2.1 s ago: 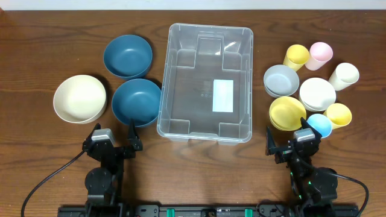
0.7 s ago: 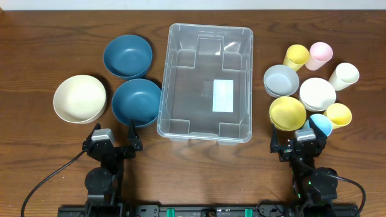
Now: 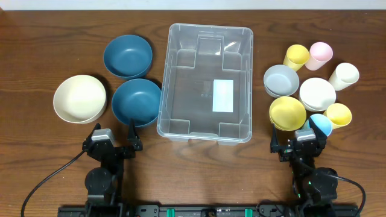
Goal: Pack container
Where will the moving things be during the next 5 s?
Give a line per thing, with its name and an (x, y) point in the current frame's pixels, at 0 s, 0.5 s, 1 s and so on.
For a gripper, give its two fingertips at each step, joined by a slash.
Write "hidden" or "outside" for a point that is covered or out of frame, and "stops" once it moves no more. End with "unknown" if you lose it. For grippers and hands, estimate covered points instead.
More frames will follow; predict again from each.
robot's left gripper: (100, 124)/(131, 120) (100, 124)/(131, 120) (100, 124)/(131, 120) (66, 122)/(103, 109) (71, 99)/(110, 89) (46, 118)/(69, 91) (54, 125)/(66, 102) (57, 125)/(69, 105) (60, 123)/(71, 107) (65, 122)/(72, 112) (65, 121)/(68, 117)

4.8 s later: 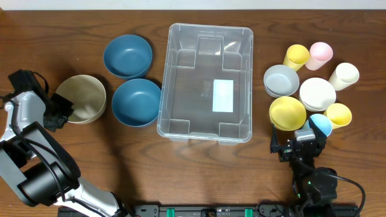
cream bowl: (80, 99) (80, 99) (78, 101) (59, 79) (138, 47) (164, 72) (189, 97) (202, 103) stops
robot's left gripper: (65, 120)/(69, 115) (65, 121)/(66, 120) (64, 122)/(64, 121) (42, 100)/(42, 99) (119, 58)/(119, 58) (177, 82)/(178, 82) (175, 99)/(176, 99) (165, 96)/(176, 96) (138, 92)/(147, 91) (185, 86)/(185, 86) (194, 102)/(194, 102)

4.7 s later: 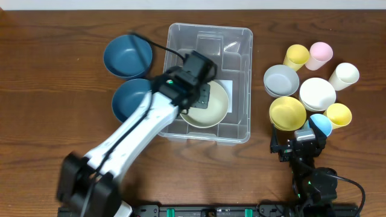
cream bowl: (203, 103) (203, 103) (203, 103) (202, 104) (197, 106) (192, 108) stops
robot's left gripper: (196, 94)/(196, 95) (189, 108)/(189, 108) (186, 110)/(186, 110) (186, 110)/(186, 110) (178, 122)/(178, 122) (179, 117)/(180, 117) (128, 72)/(130, 72) (75, 103)/(96, 89) (100, 116)/(119, 104) (113, 117)/(127, 111) (118, 115)/(127, 112)

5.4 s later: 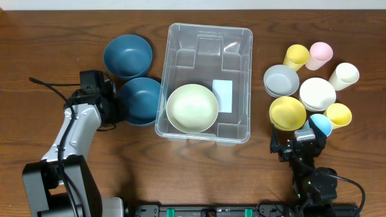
dark blue bowl: (142, 102) (139, 105) (136, 110) (119, 99) (134, 97) (170, 103) (192, 106) stops
robot's left gripper: (120, 114)/(124, 113) (116, 118)/(118, 117) (112, 123)/(113, 122) (91, 114)/(92, 114) (96, 97)/(96, 96) (149, 102)/(150, 102) (156, 106)/(169, 104) (126, 85)/(142, 82) (93, 67)/(107, 58) (108, 70)/(119, 59) (120, 72)/(120, 72)

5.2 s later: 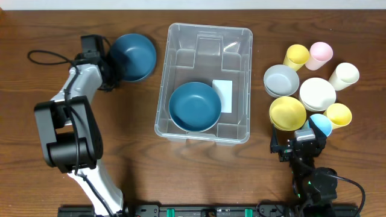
dark blue bowl: (131, 57) (141, 69) (175, 84) (188, 96) (195, 105) stops
robot's left gripper: (117, 77)/(117, 76) (93, 65)/(93, 64) (146, 92)/(146, 92) (159, 102)/(174, 100) (129, 93)/(152, 88) (67, 104)/(98, 86) stops
robot's right gripper: (274, 124)/(308, 119) (274, 124)/(308, 119) (273, 124)/(308, 119) (273, 124)/(308, 119) (273, 124)/(308, 119) (273, 124)/(308, 119) (273, 124)/(308, 119) (271, 122)/(306, 116) (259, 136)/(296, 116) (266, 160)/(311, 141) (260, 165)/(303, 145)

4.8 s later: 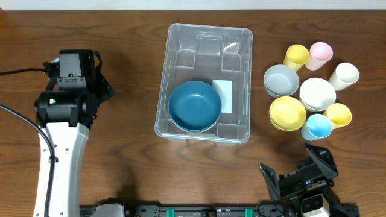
robot's right gripper: (261, 164)/(304, 144) (261, 167)/(304, 147) (271, 192)/(323, 182) (286, 212)/(346, 207) (337, 197)/outside (360, 152)/outside (324, 110)/(362, 124) (307, 113)/(341, 125) (311, 100)/(349, 110) (336, 20)/outside (329, 28)/(379, 32)

